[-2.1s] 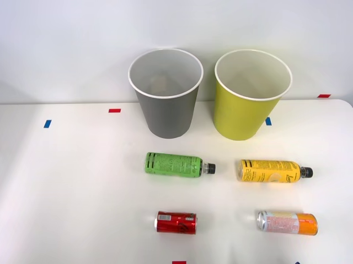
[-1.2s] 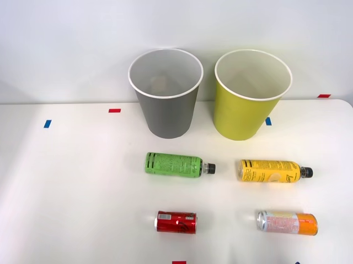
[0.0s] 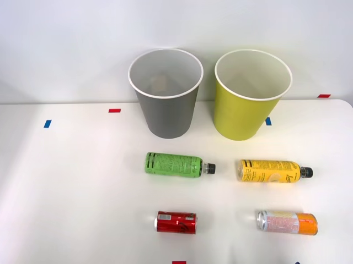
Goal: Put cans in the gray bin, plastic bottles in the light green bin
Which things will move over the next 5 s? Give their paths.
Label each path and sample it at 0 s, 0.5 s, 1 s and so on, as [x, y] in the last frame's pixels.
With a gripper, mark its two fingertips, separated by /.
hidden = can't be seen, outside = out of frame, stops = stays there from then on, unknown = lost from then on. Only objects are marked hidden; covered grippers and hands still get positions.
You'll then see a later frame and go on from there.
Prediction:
robot's right gripper: outside outside outside outside outside outside/[301, 257] [253, 246]/[297, 234] [255, 241]/[293, 217] [259, 234]/[294, 210] [266, 234]/[294, 201] [277, 233]/[291, 193]

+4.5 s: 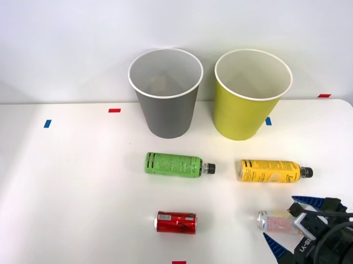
pink and orange can: [287, 223] [287, 223] [287, 223] [287, 223] [287, 223] [287, 223] [287, 223] [287, 223] [286, 221] [284, 220] [260, 196]
robot's right gripper: [265, 234]/[294, 202] [277, 233]/[291, 193] [296, 247]/[304, 204] [284, 244]/[286, 199] [286, 241]/[281, 197] [280, 240]/[278, 198] [276, 241]/[275, 200] [276, 240]/[274, 200] [274, 234]/[272, 206] [270, 218]/[270, 217] [243, 189]/[243, 189]

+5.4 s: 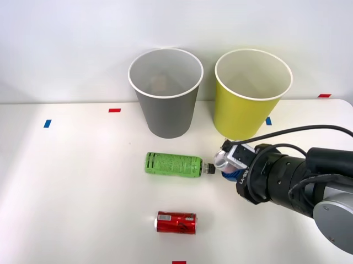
pink and orange can: [237, 174] [217, 132] [203, 104] [190, 77] [178, 52] [173, 42] [164, 45] hidden hidden hidden hidden
robot's right gripper: [228, 166]/[228, 165] [210, 127]/[211, 127] [204, 83]/[205, 82] [198, 58]/[199, 58] [173, 39]/[174, 39] [168, 29]/[169, 29] [157, 33]/[164, 31] [134, 24]/[172, 16] [162, 39]/[205, 30] [210, 91]/[255, 77] [250, 139]/[295, 131]

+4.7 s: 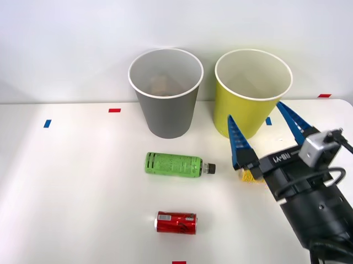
robot's right gripper: [231, 117]/[276, 104] [259, 152]/[303, 149] [278, 173]/[323, 175] [279, 178]/[323, 182] [269, 184]/[309, 189] [264, 203]/[303, 206] [265, 226]/[307, 226] [265, 244]/[310, 243] [262, 251]/[309, 248] [262, 254]/[309, 250] [262, 254]/[309, 250]

